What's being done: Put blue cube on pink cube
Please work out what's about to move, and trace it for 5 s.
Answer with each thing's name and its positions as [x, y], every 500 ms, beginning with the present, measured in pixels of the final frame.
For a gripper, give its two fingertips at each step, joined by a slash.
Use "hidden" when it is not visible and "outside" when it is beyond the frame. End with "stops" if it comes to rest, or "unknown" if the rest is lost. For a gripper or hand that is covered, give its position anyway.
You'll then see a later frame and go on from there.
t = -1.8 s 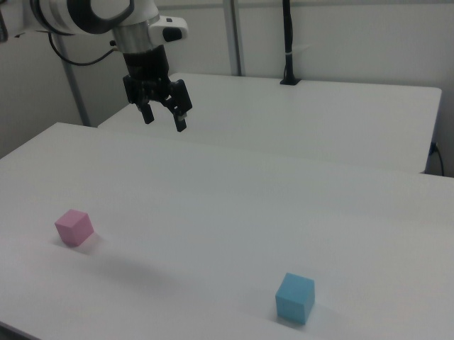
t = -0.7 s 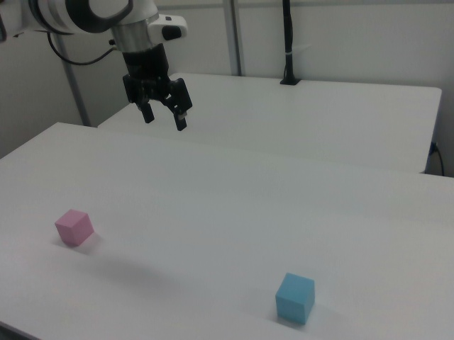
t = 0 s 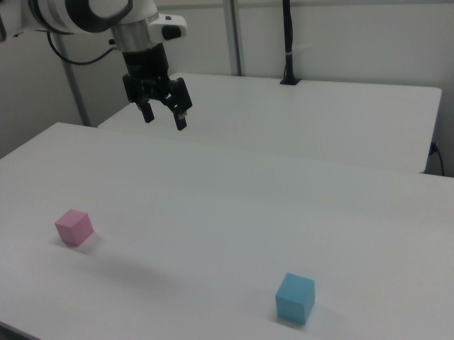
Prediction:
blue cube: [295, 298] [295, 298] [295, 298] [295, 298] [295, 298] [295, 298] [295, 298] [295, 298] [293, 295] [291, 292] [283, 281]
gripper: [183, 129]/[153, 122] [183, 129]/[153, 122] [182, 129]/[152, 122] [184, 130]/[155, 125] [237, 154]/[197, 152] [289, 246]/[244, 233] [309, 277]/[266, 263] [322, 295]/[280, 282] [319, 301]/[278, 289] [311, 303]/[282, 295] [301, 289]/[277, 281]

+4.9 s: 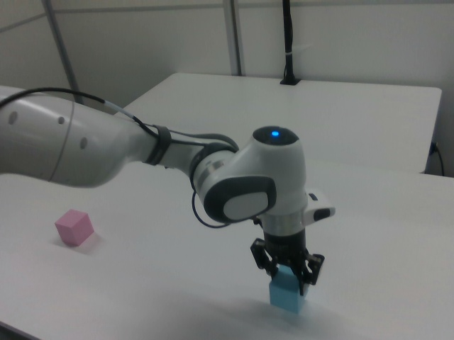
blue cube: [289, 288] [246, 235] [203, 181] [158, 158] [112, 152] [77, 153] [64, 171] [53, 188] [61, 198] [67, 205] [68, 207]
gripper: [303, 294]/[279, 286] [274, 244]/[249, 236] [226, 181]/[204, 172] [165, 154]/[146, 146] [118, 146]/[101, 139] [80, 154]/[63, 148] [66, 167]/[50, 162] [63, 190]/[48, 185] [72, 198]/[57, 194] [77, 206]/[62, 203] [78, 206]/[60, 202]

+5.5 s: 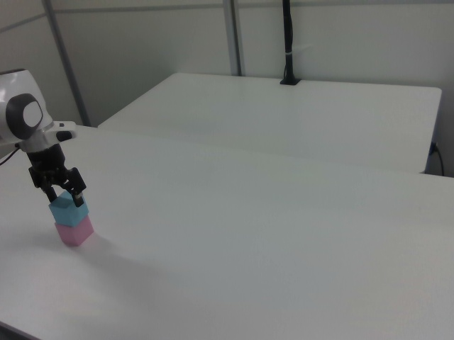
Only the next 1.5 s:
gripper: [81, 205]/[57, 201] [91, 180]/[68, 176] [141, 140]/[112, 134] [186, 132]/[151, 128]

